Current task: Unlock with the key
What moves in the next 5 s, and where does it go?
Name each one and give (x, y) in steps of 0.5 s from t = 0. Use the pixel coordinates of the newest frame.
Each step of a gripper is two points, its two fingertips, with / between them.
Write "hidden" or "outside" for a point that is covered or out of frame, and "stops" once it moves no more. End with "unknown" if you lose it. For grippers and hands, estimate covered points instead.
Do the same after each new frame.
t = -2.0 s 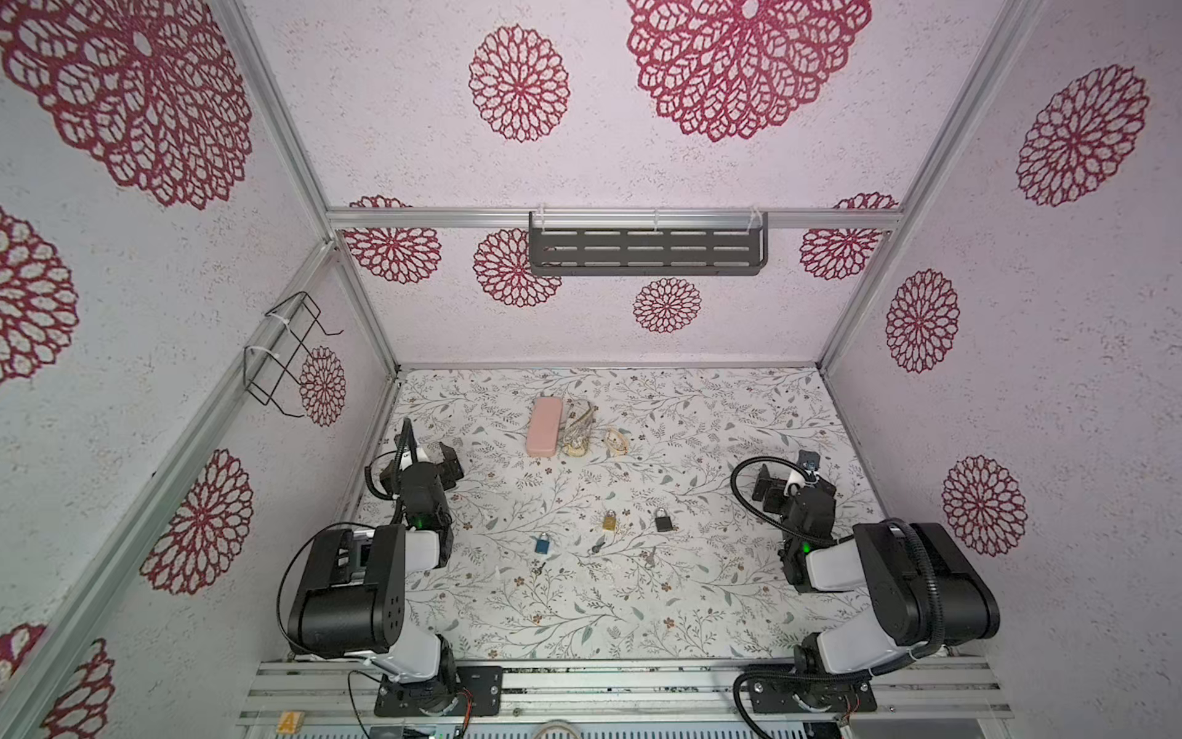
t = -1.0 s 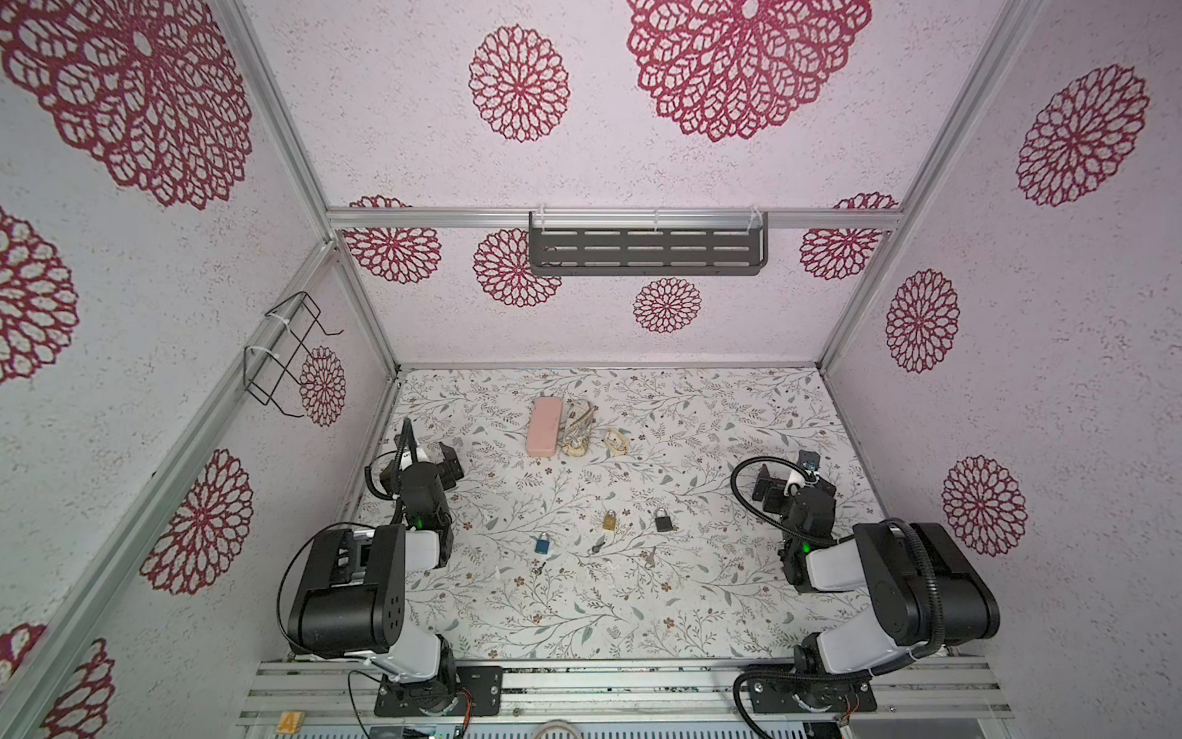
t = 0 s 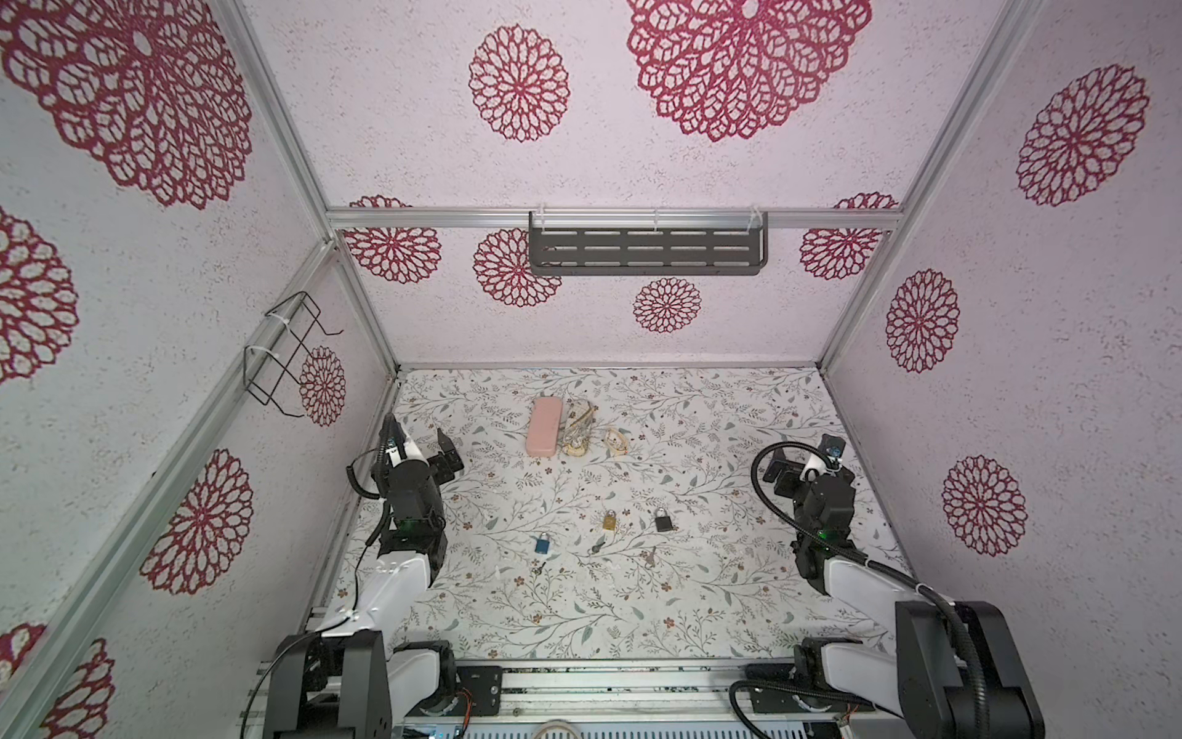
robot's left gripper: (391, 451)/(440, 432) (398, 457)/(434, 427) (435, 467)/(469, 441) (479, 484)/(517, 466) (510, 511)/(549, 496) (515, 513)/(555, 498) (512, 515)/(552, 499) (511, 525)/(550, 507) (521, 532)/(561, 515) stops
robot's right gripper: (778, 447)/(827, 459) (772, 462)/(811, 483) (744, 469)/(783, 490) (692, 499)/(734, 511) (653, 540)/(695, 545) (638, 550)/(675, 553) (622, 550)/(654, 551) (616, 551)/(648, 549) (640, 563)/(659, 563) (642, 565)/(653, 565) (644, 564)/(648, 564)

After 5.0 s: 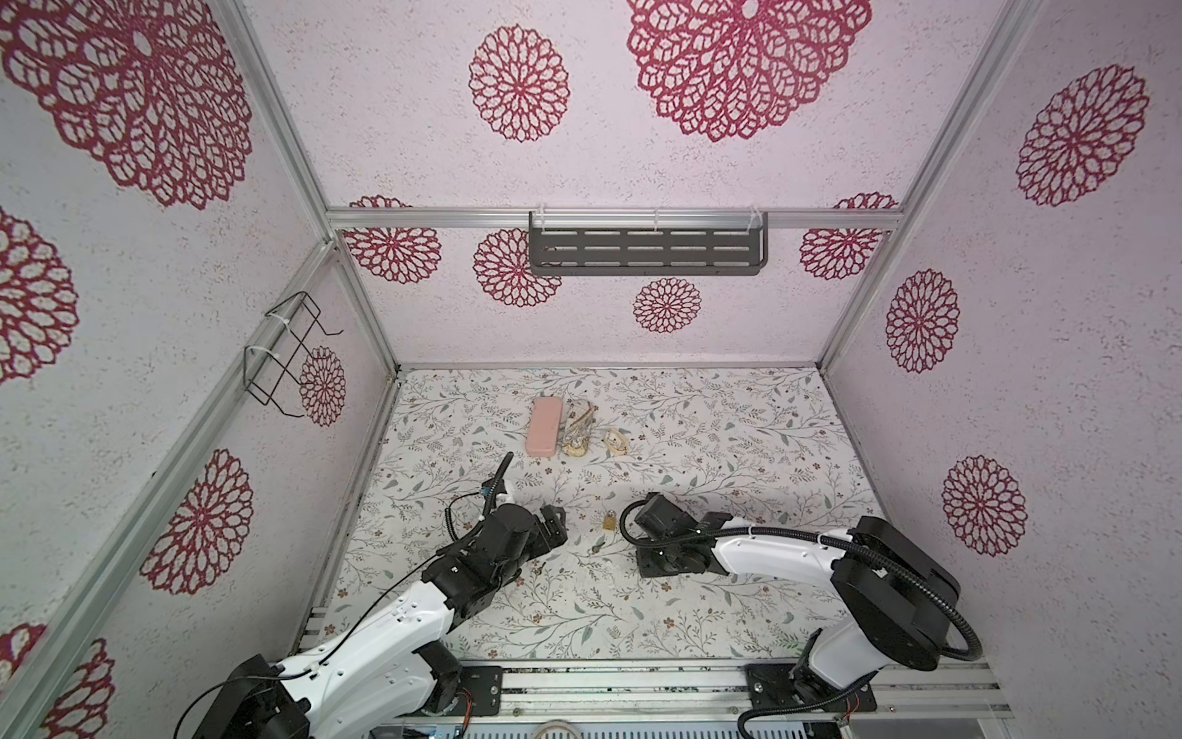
small silver key: hidden hidden (628, 523) (616, 502) (598, 486) (593, 488) (591, 488) (591, 488) (592, 484) (595, 477) (597, 470)
robot's left gripper: (524, 531)/(564, 513) (527, 525)/(564, 506) (529, 515)/(563, 494) (553, 493)/(582, 476) (576, 481)/(595, 471) (586, 478)/(595, 473) (590, 476)/(593, 475) (590, 478)/(591, 477) (581, 470)/(582, 469) (587, 465)/(588, 464) (598, 459)/(599, 459)
robot's right gripper: (643, 564)/(648, 564) (643, 561)/(644, 561) (634, 535)/(635, 535) (622, 506)/(623, 506) (602, 489)/(602, 489) (598, 492)/(599, 492) (597, 493)/(598, 494) (598, 495)/(599, 495) (603, 482)/(621, 483) (604, 484)/(620, 482) (600, 479)/(609, 475)

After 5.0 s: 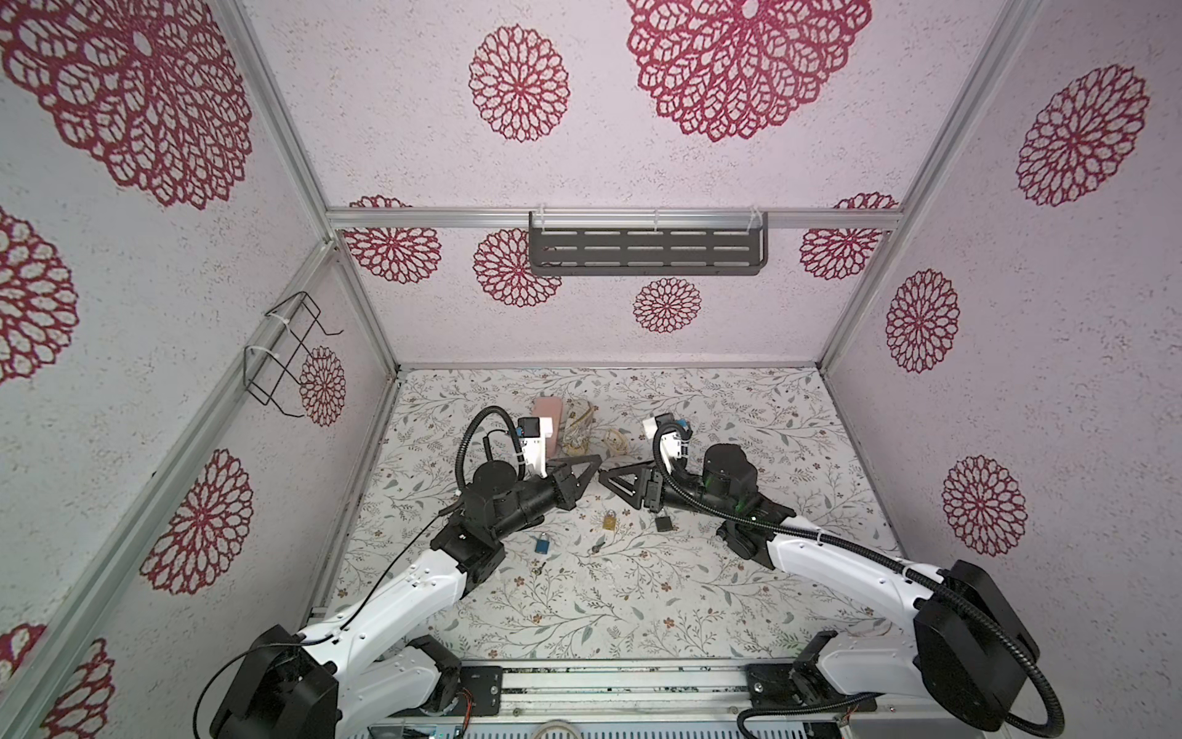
small silver key: (597, 469) (598, 469) (598, 469) (598, 469) (600, 469) (611, 467) (652, 475) (684, 515) (688, 523) stops
robot's left gripper: (598, 460)/(600, 460) (601, 462)/(603, 462) (601, 460)/(602, 460) (600, 459)/(602, 460) (599, 459)/(601, 459) (583, 455)/(599, 455) (584, 456)/(610, 447) (614, 488)/(647, 480) (627, 498)/(660, 494) (648, 504)/(682, 505) (644, 513)/(678, 519)
robot's right gripper: (600, 478)/(608, 474) (599, 477)/(603, 474) (599, 476)/(602, 474) (601, 475)/(602, 474) (601, 475)/(602, 475) (610, 475)/(611, 475) (659, 480)/(661, 480) (688, 526)/(690, 526) (694, 536)/(696, 537) stops

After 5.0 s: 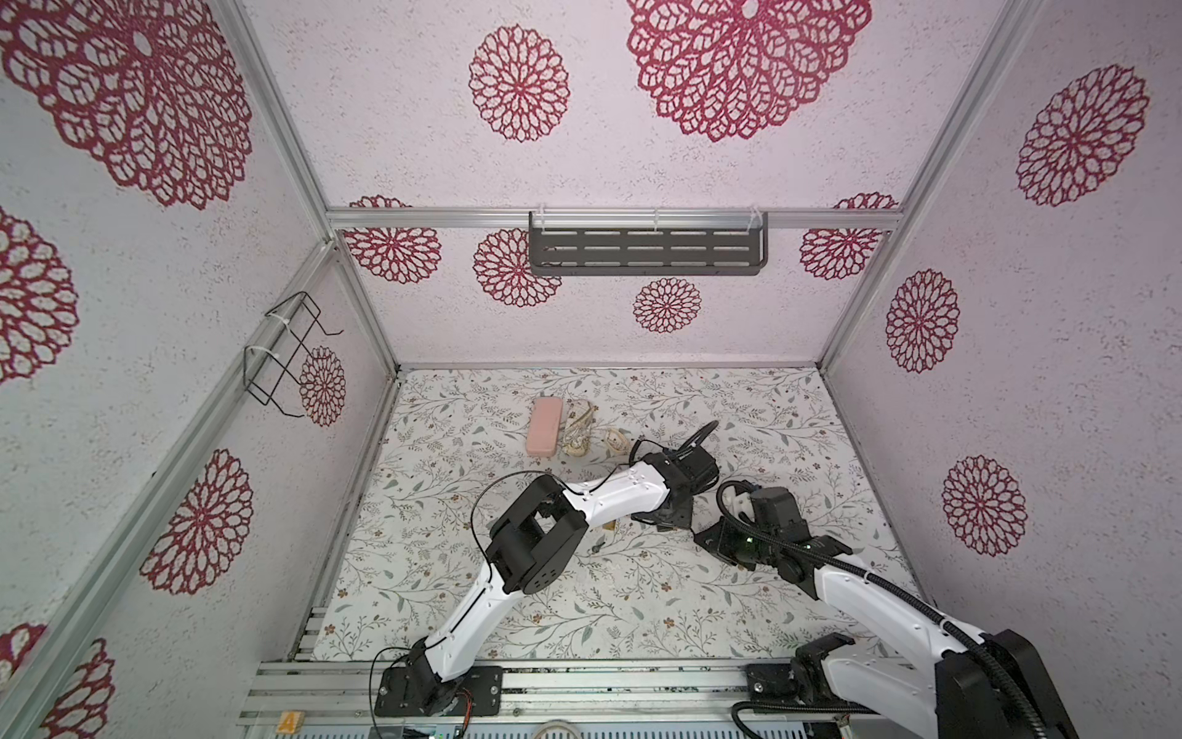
small silver key: (693, 530) (693, 530) (692, 530) (691, 530) (685, 525) (679, 518) (672, 512) (647, 495) (633, 486) stops
robot's left gripper: (644, 513)/(678, 519) (639, 523)/(671, 530) (649, 524)/(674, 530) (650, 522)/(670, 528) (652, 521)/(667, 525) (639, 491)/(656, 489) (622, 472)/(637, 465) stops
robot's right gripper: (696, 540)/(697, 541) (695, 539)/(697, 540) (695, 539)/(697, 540) (695, 539)/(696, 540) (695, 540)/(697, 541) (699, 525)/(700, 526) (672, 522)/(674, 522) (646, 501)/(648, 502) (634, 494)/(636, 495) stops

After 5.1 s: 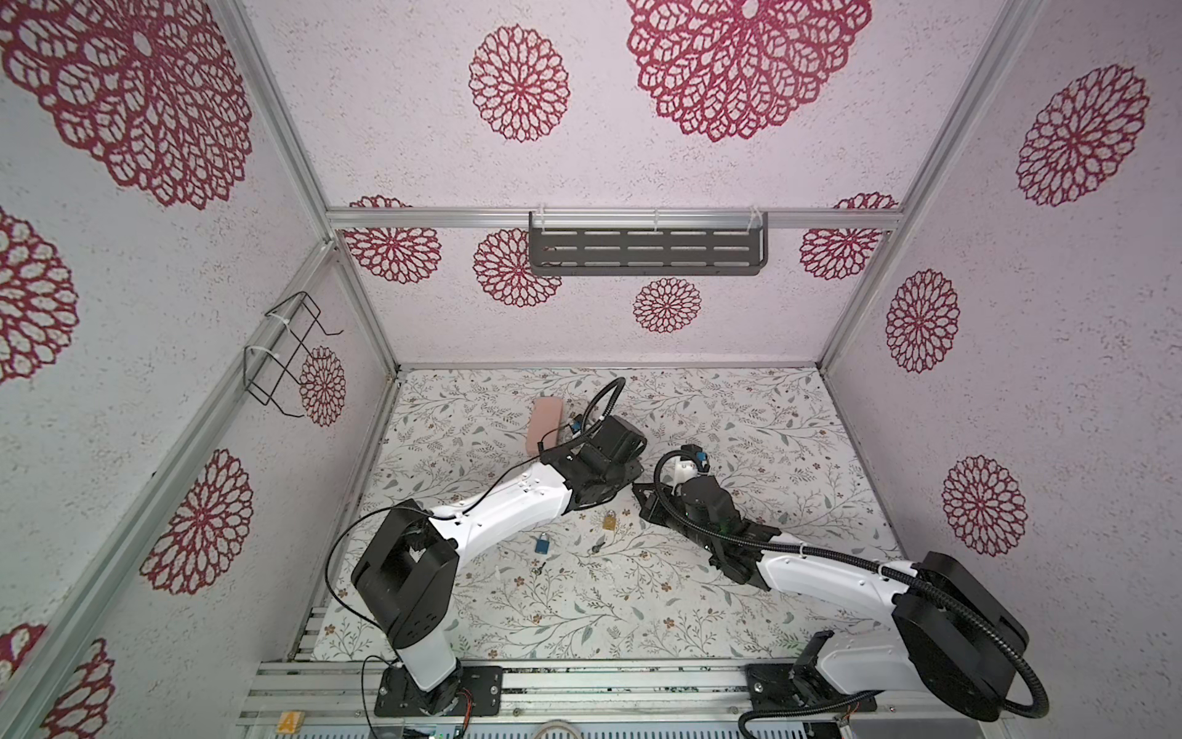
small silver key: (632, 482) (633, 479) (631, 474) (627, 474) (626, 473) (626, 470) (625, 467) stops
robot's left gripper: (619, 473)/(632, 463) (621, 470)/(634, 460) (619, 467)/(632, 457) (612, 469)/(626, 459) (617, 476)/(628, 465) (616, 467)/(627, 456) (603, 459)/(617, 451) (593, 478)/(608, 484) (604, 470)/(618, 480) stops
robot's right gripper: (635, 487)/(637, 488) (634, 479)/(635, 480) (629, 470)/(631, 471) (624, 473)/(625, 474) (628, 479)/(628, 480) (627, 473)/(628, 473) (632, 466)/(641, 472) (629, 456)/(659, 457) (613, 455)/(648, 451) (613, 450)/(651, 443) (624, 449)/(662, 442)

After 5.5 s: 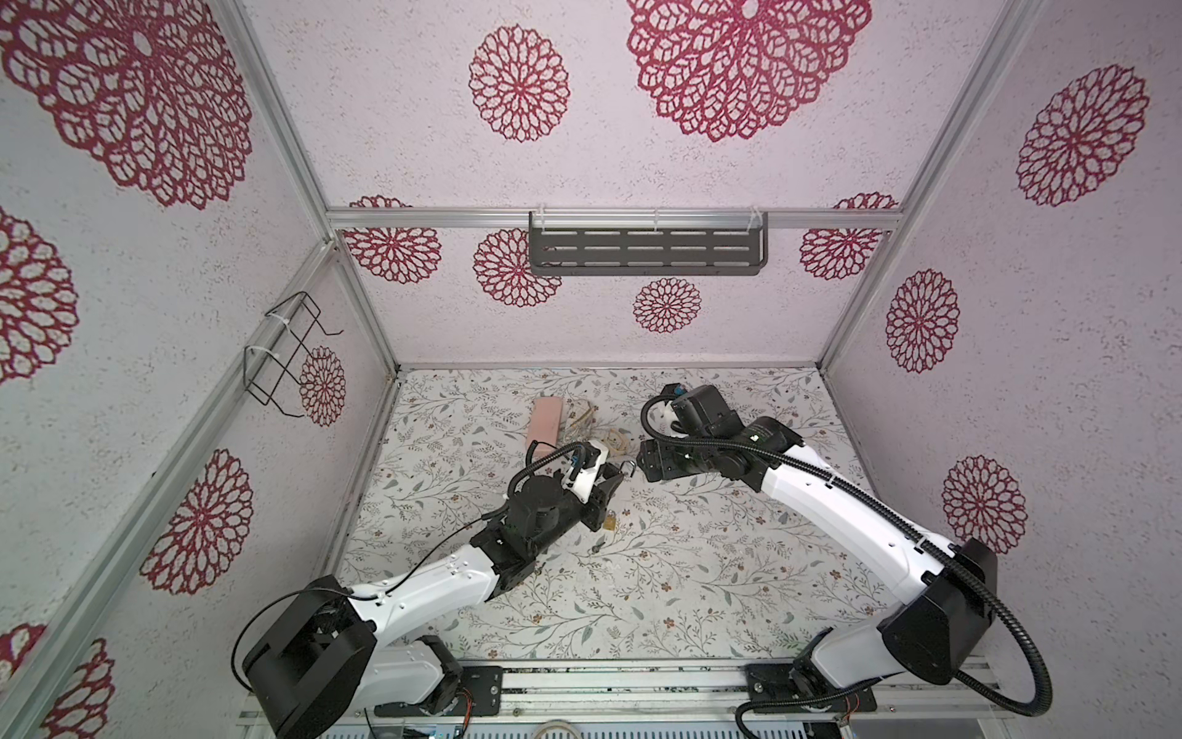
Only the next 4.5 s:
black padlock: (617, 471) (655, 455) hidden hidden hidden hidden hidden hidden (669, 504) hidden
small silver key: (619, 466) hidden hidden hidden hidden hidden hidden hidden (669, 517) hidden
robot's left gripper: (608, 467)/(622, 477) (638, 444)/(655, 449) (655, 472)/(672, 470) (657, 498)/(673, 496) (657, 505)/(673, 503) (659, 507)/(674, 505) (659, 506)/(679, 504) (649, 491)/(672, 487) (568, 481)/(592, 475) (526, 494)/(553, 487)
robot's right gripper: (640, 461)/(679, 455) (691, 461)/(732, 464) (721, 475)/(761, 487) (734, 485)/(771, 504) (733, 483)/(768, 503) (731, 484)/(766, 504) (731, 482)/(766, 502) (718, 467)/(754, 484) (659, 489)/(697, 498) (601, 536)/(636, 542)

